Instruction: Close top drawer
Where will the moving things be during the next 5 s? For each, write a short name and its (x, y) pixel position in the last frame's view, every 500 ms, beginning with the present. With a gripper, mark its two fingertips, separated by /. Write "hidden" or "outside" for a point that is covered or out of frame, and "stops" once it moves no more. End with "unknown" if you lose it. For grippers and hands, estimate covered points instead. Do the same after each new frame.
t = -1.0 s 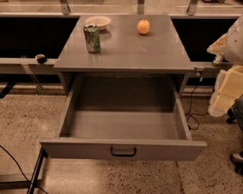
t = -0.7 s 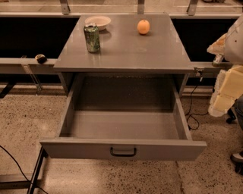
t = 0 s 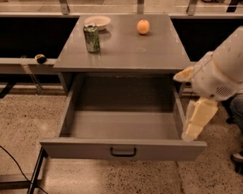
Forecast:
grey drawer with black handle: (124, 117) (124, 117) (124, 117) (124, 117) (124, 117) (124, 116) (124, 113) (124, 111) (124, 108) (124, 107) (124, 106)
robot gripper: (174, 78)/(187, 139) (158, 112)/(167, 154) (155, 148)/(156, 158) (155, 159)/(155, 163) (153, 161)/(153, 164) (150, 157)/(150, 160) (149, 155)/(149, 158) (148, 147)/(148, 150) (148, 140)/(148, 142) (147, 140)/(147, 143) (146, 139)/(146, 142)

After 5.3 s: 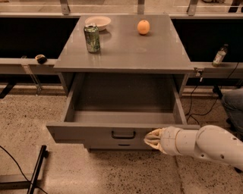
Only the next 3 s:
grey drawer with black handle: (124, 105) (124, 100) (124, 95) (124, 88) (124, 82) (124, 77) (124, 75)
robot gripper: (145, 138)/(145, 141) (142, 133)/(142, 136) (141, 127)/(141, 130) (139, 119)/(139, 121) (137, 111)/(137, 113) (134, 102)/(134, 104) (132, 97)/(132, 100)

